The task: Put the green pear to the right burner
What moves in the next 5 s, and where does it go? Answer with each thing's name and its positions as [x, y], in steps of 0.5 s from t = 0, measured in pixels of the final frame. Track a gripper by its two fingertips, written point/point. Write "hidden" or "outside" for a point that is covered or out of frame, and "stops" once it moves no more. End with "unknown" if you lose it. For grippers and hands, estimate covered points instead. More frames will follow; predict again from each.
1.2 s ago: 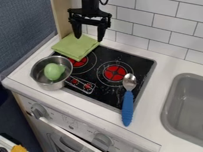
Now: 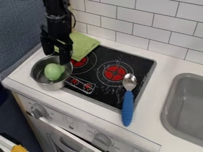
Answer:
green pear: [54, 71] [53, 71] [52, 71] [52, 71] [50, 68] [47, 57] [71, 54] [100, 55] [109, 59] [112, 61] [112, 61]
black robot gripper: [48, 55]/[64, 65] [47, 60]/[62, 69] [47, 65]/[60, 72] [46, 69]/[58, 76] [45, 66]/[56, 73] [41, 55]/[54, 63] [65, 52]/[77, 60] [93, 52]/[106, 61] [103, 56]/[115, 65] [103, 56]/[117, 67] [103, 51]/[117, 63]

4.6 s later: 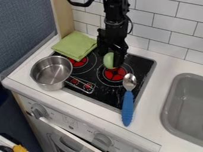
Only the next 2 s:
black robot gripper: [103, 56]/[117, 67] [103, 50]/[117, 62] [96, 50]/[110, 62] [74, 57]/[91, 69] [51, 58]/[69, 72]

